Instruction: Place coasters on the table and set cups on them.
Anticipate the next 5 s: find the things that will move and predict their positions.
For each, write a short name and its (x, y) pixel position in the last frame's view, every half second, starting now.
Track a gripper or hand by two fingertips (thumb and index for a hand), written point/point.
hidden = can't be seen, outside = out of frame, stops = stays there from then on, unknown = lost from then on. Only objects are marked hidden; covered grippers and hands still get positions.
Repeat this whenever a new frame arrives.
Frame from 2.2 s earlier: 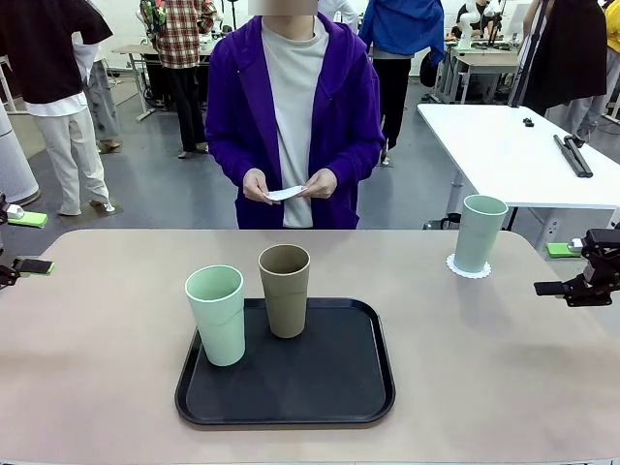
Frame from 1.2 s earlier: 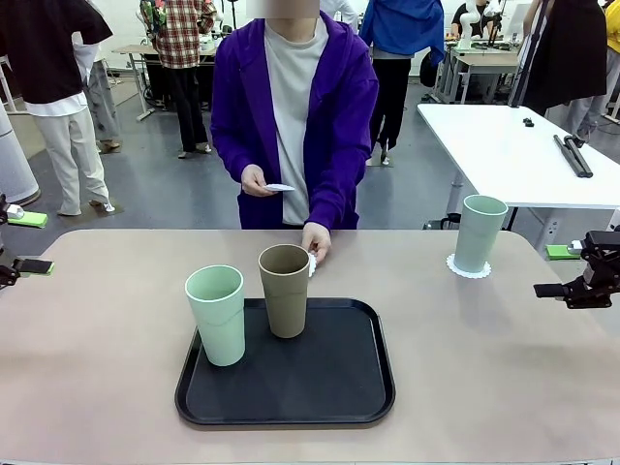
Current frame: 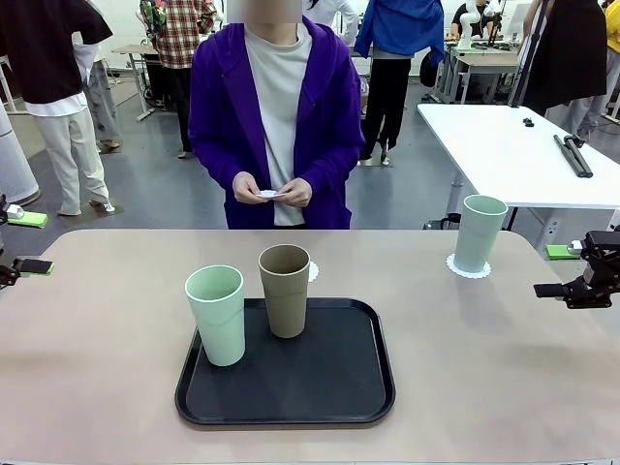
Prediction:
white paper coaster: (269, 195) (267, 197) (273, 197) (280, 195) (282, 194) stops
hand on the left: (259, 193)/(267, 201) (257, 196)/(264, 203) (263, 197)/(271, 203) (270, 194)/(277, 202) stops
hand on the right: (279, 192)/(273, 199) (276, 194)/(271, 201) (282, 195)/(277, 201) (288, 194)/(284, 200) (290, 194)/(286, 200) stops
robot's right gripper: (537, 291)/(547, 254) (537, 291)/(547, 254) (537, 291)/(547, 254) (538, 286)/(548, 251) (497, 231)/(495, 218) (408, 218)/(399, 239) (384, 239)/(378, 270) (383, 239)/(376, 269) (356, 225)/(355, 260) (386, 214)/(382, 240) (358, 250)/(355, 275)

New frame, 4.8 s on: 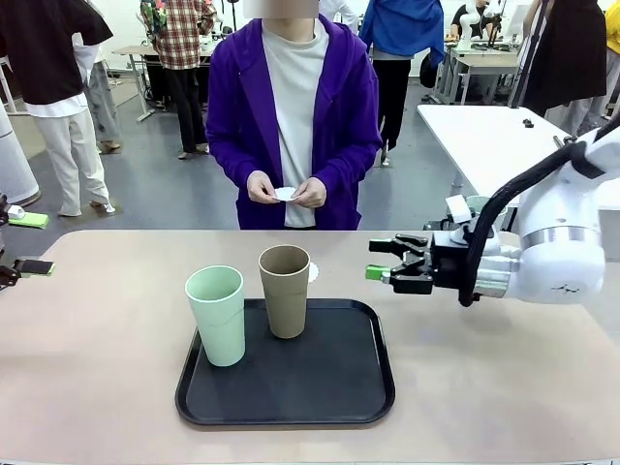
robot's right gripper: (369, 246)/(366, 271) (350, 254)/(347, 279) (325, 273)/(324, 299) (315, 288)/(317, 316) (315, 288)/(317, 315) (313, 284)/(314, 311) (304, 287)/(305, 313) (294, 290)/(295, 316) (282, 294)/(283, 320) (277, 297)/(279, 325) (263, 307)/(265, 325)

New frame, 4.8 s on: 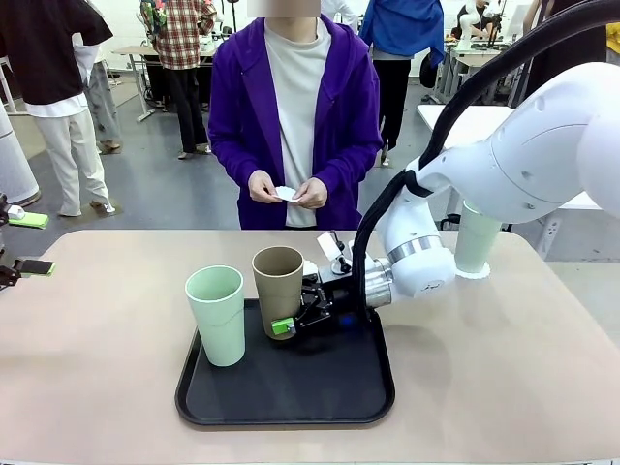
brown cup: (279, 292) (275, 290) (277, 258) (274, 205) (273, 189) (291, 185) (299, 186) (296, 189) (295, 191) (295, 200) (294, 217)
robot's right gripper: (269, 301)/(273, 328) (260, 314)/(261, 319) (266, 281)/(267, 303) (259, 211)/(255, 235) (258, 211)/(254, 235) (278, 210)/(276, 230) (286, 203)/(286, 217) (281, 207)/(281, 220) (282, 207)/(282, 219) (282, 221)/(283, 234) (282, 231)/(284, 245)

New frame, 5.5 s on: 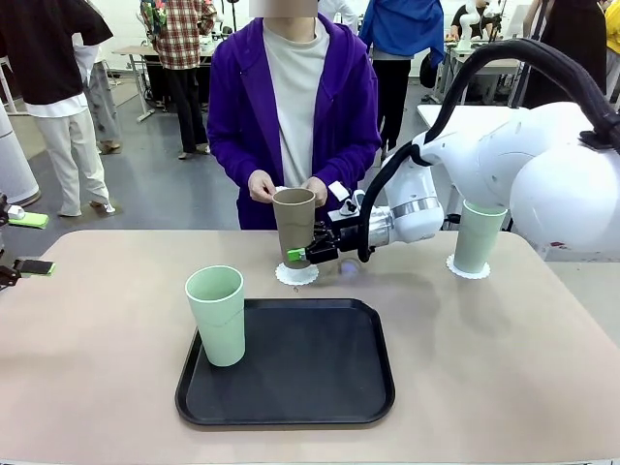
robot's right gripper: (283, 243)/(287, 256) (283, 245)/(286, 259) (281, 248)/(285, 263) (282, 251)/(287, 266) (284, 251)/(289, 267) (286, 252)/(292, 270) (288, 255)/(294, 272) (299, 250)/(304, 268) (315, 247)/(317, 264) (360, 229)/(343, 242) (373, 232)/(342, 243)

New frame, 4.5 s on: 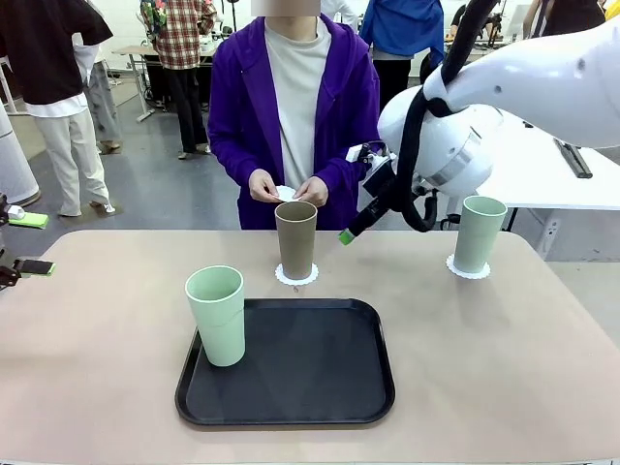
robot's right gripper: (360, 229)/(343, 242) (373, 232)/(342, 243) (378, 230)/(344, 244) (377, 229)/(342, 242) (377, 229)/(342, 242) (396, 232)/(358, 246) (493, 249)/(443, 255) (543, 251)/(492, 248) (529, 251)/(483, 242) (533, 248)/(525, 210) (546, 253)/(556, 205)

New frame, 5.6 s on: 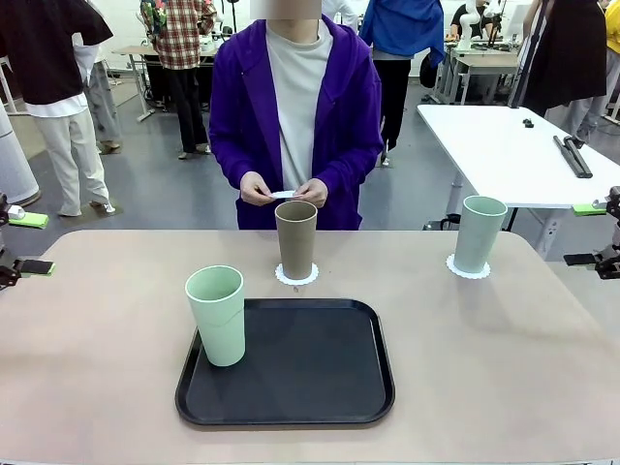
white paper coaster: (284, 195) (206, 210) (117, 270) stops
hand on the left: (270, 195)/(274, 200) (193, 204)/(189, 212) (108, 259)/(96, 259) (118, 243)/(102, 241) (206, 223)/(200, 227) (277, 208)/(279, 217) (275, 212)/(277, 223) (276, 215)/(278, 227) (280, 221)/(284, 233) (283, 230)/(287, 242) (283, 232)/(287, 243)
hand on the right: (294, 194)/(290, 200) (279, 182)/(272, 201) (281, 183)/(275, 201) (279, 184)/(273, 202) (268, 187)/(268, 201) (261, 191)/(264, 203) (265, 201)/(268, 213) (273, 204)/(273, 219) (280, 201)/(276, 217) outside outside
robot's left gripper: (46, 224)/(52, 267) (46, 224)/(52, 267) (46, 224)/(52, 267) (46, 224)/(52, 267) (46, 224)/(52, 267) (46, 224)/(52, 267) (46, 224)/(52, 267) (47, 224)/(53, 266) (76, 221)/(73, 238) (88, 252)/(90, 242) (115, 276)/(115, 250)

